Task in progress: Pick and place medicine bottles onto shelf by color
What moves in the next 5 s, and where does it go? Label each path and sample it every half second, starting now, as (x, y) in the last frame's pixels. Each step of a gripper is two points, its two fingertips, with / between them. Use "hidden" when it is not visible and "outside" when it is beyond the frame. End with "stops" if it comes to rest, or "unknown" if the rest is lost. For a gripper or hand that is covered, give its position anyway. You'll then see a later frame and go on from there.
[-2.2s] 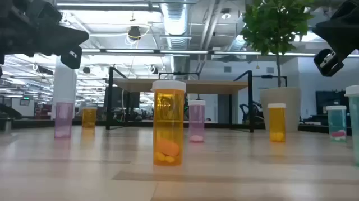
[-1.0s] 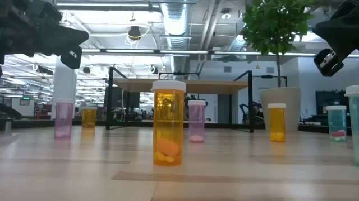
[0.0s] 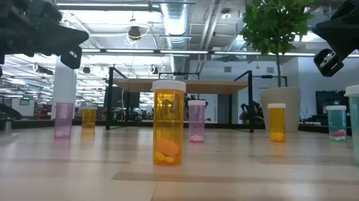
robot's left gripper: (87, 38)/(87, 38) (87, 38)/(87, 38) (87, 38)/(87, 38) (88, 38)/(88, 38) (95, 20)/(95, 20) (89, 54)/(89, 54) (90, 69)/(90, 69) (96, 86)/(96, 86) (86, 99)/(94, 100) (85, 103)/(94, 105) (84, 103)/(95, 104)

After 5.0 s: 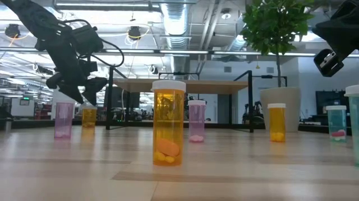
small orange pill bottle: (89, 117) (89, 117) (96, 121) (81, 122) (74, 122) (78, 122) (80, 122) (78, 122) stops
robot's left gripper: (84, 103)/(95, 104) (87, 107)/(103, 109) (88, 111)/(104, 112) (85, 112)/(98, 114) (90, 90)/(100, 84) (83, 88)/(91, 82) (81, 100)/(91, 97) (73, 111)/(89, 113) (72, 116)/(90, 121) (67, 120)/(89, 123) (65, 120)/(87, 123)

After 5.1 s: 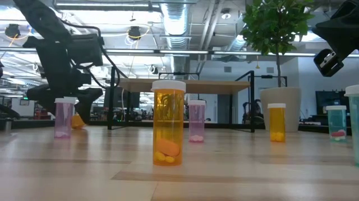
small orange pill bottle: (75, 121) (77, 121) (79, 120) (89, 90) (100, 61) (114, 31) (135, 14) (145, 12) (145, 12) (146, 8) (147, 4)
robot's left gripper: (65, 120)/(87, 122) (68, 121)/(83, 122) (70, 120)/(80, 122) (70, 108)/(79, 109) (88, 71)/(95, 69) (109, 32)/(115, 29) (133, 21)/(138, 16) (139, 20)/(143, 14) (139, 20)/(143, 14) (140, 20)/(143, 14) (142, 10)/(145, 2)
robot's right gripper: (315, 28)/(312, 33) (315, 28)/(312, 33) (315, 28)/(312, 33) (315, 28)/(312, 33) (316, 28)/(312, 33) (316, 28)/(312, 33) (324, 24)/(319, 30) (322, 19)/(317, 25) (314, 3)/(310, 9) (290, 35)/(289, 39) outside

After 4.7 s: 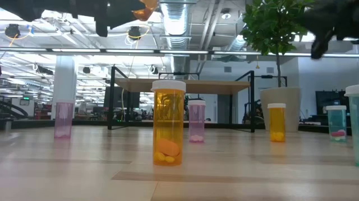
small orange pill bottle: (146, 7) (148, 2) (151, 1) hidden hidden hidden hidden hidden hidden hidden (187, 6)
robot's left gripper: (141, 16)/(144, 8) (142, 10)/(144, 1) (151, 3)/outside outside outside outside outside outside outside (184, 5)/outside (172, 22)/(181, 11)
robot's right gripper: (294, 12)/(292, 16) outside outside outside outside outside outside outside outside outside outside

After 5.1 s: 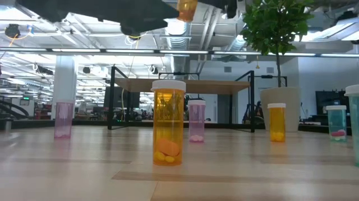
small orange pill bottle: (187, 6) (193, 23) (208, 39) (212, 46) (212, 45) (218, 54) (217, 74) (218, 79) stops
robot's left gripper: (167, 24)/(177, 15) (144, 55)/(154, 55) (130, 75)/(138, 73) (122, 83)/(132, 84) (118, 83)/(130, 85) (118, 83)/(130, 85) (120, 82)/(132, 83) (120, 83)/(132, 84) (122, 82)/(132, 83) (121, 70)/(129, 67) (123, 64)/(128, 58)
robot's right gripper: outside (190, 12)/(195, 21) (209, 30)/(215, 37) (210, 31)/(216, 38) (211, 33)/(218, 39) (216, 43)/(223, 47) (214, 64)/(222, 67) (214, 71)/(223, 73) (219, 51)/(228, 56) (223, 8)/(228, 18) outside/(227, 5)

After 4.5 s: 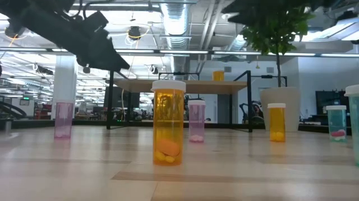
robot's left gripper: (121, 70)/(129, 67) (123, 64)/(128, 58) (125, 61)/(129, 51) (117, 37)/(113, 16) (117, 40)/(107, 15) (112, 19)/outside (83, 79)/(76, 74) (84, 74)/(82, 66) (101, 56)/(98, 42) (106, 58)/(104, 43) (105, 59)/(103, 42)
robot's right gripper: (223, 8)/(228, 18) outside/(227, 5) (206, 11)/(202, 26) outside outside outside outside outside (333, 69)/(340, 74) (328, 85)/(335, 90) (329, 96)/(332, 98)

